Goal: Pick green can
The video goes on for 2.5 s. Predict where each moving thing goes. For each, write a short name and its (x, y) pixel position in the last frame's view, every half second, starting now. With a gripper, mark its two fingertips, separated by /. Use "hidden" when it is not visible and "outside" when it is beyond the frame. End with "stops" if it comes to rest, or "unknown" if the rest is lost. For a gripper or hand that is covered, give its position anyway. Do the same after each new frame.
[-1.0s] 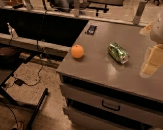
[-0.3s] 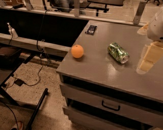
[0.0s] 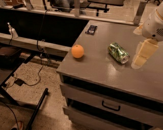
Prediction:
robot gripper: (134, 67)/(134, 32) (124, 62)/(127, 33) (118, 63)/(123, 37) (114, 64)/(121, 42) (114, 61)/(120, 43) (113, 58)/(119, 44)

